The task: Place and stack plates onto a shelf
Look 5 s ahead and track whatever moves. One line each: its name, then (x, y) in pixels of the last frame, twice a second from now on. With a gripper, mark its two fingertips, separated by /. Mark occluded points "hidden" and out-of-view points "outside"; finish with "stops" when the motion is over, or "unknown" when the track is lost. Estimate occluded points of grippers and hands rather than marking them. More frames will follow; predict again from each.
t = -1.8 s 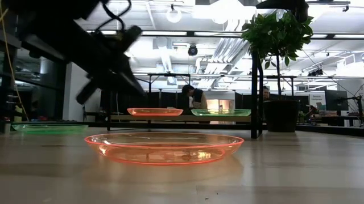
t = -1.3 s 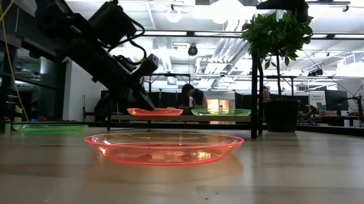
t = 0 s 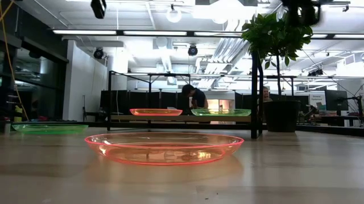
orange translucent plate: (164, 148) (164, 148) (164, 148) (164, 148) (136, 46) (150, 48) (168, 72) (162, 89) (155, 103) (149, 111) (149, 112)
robot's right gripper: outside (231, 88)/(257, 113) (209, 132)/(237, 148) (227, 144)/(228, 144) (201, 41)/(201, 41) (169, 19)/(169, 19) (186, 62)/(186, 62) (176, 79)/(176, 79) (171, 82)/(171, 82) (166, 79)/(174, 87) (175, 16)/(181, 32)

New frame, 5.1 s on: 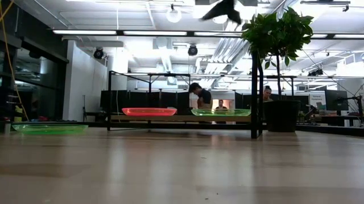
robot's left gripper: outside outside outside outside outside (91, 61)/(93, 58) (87, 90)/(92, 90) (62, 116)/(71, 118) (60, 125)/(67, 127) (61, 125)/(66, 128) (55, 132)/(59, 136)
robot's right gripper: (195, 4)/(201, 20) outside outside outside outside outside outside outside stops

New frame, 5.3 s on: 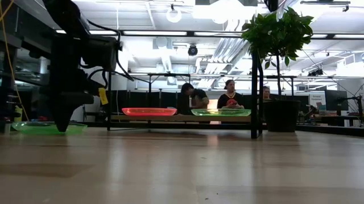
green translucent plate: (49, 128) (99, 111) (150, 93) (200, 76) (219, 98) (221, 104) (221, 112) stops
robot's left gripper: (62, 130)/(63, 130) (83, 97)/(83, 97) (136, 25)/(136, 25) (192, 67)/(192, 67) (210, 90)/(210, 90) (212, 88)/(212, 91) (194, 71)/(196, 72) outside (19, 77)/outside outside outside

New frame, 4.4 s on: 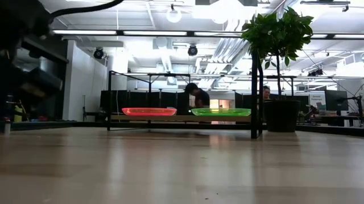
green translucent plate: hidden hidden (19, 143) (44, 142) (44, 142) (44, 142) (48, 142) (48, 142) (48, 142) (48, 142) (67, 131)
robot's left gripper: outside outside (44, 151)/(11, 155) (103, 106)/(88, 105) (95, 120)/(79, 118) (82, 139)/(70, 138) (124, 81)/(124, 81) (107, 86)/(104, 83) (94, 129)/(83, 124) (82, 140)/(71, 135) (91, 130)/(91, 130)

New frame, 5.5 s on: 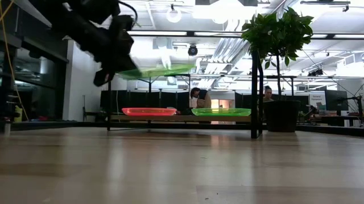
green translucent plate: (155, 71) (199, 80) (223, 87) (224, 101) (222, 111) stops
robot's left gripper: (141, 77)/(141, 77) (179, 76)/(179, 76) (199, 87)/(199, 87) (197, 89)/(200, 87) (192, 68)/(198, 63) outside outside outside (100, 17)/(100, 17) (100, 24)/(100, 24) (100, 27)/(100, 27)

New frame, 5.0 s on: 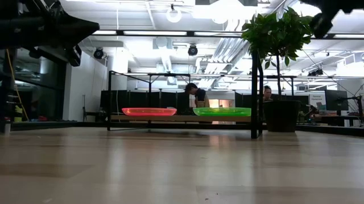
robot's left gripper: (100, 27)/(100, 27) (99, 25)/(98, 25) (99, 31)/(99, 31) (97, 45)/(96, 45) (90, 45)/(90, 45) (90, 45)/(90, 44) (84, 39)/(84, 39) (81, 39)/(81, 39) (84, 42)/(84, 42) stops
robot's right gripper: outside (295, 17)/(295, 17) (289, 36)/(289, 36) (289, 45)/(289, 45) (289, 52)/(289, 52) (291, 45)/(291, 45) (290, 48)/(290, 48) stops

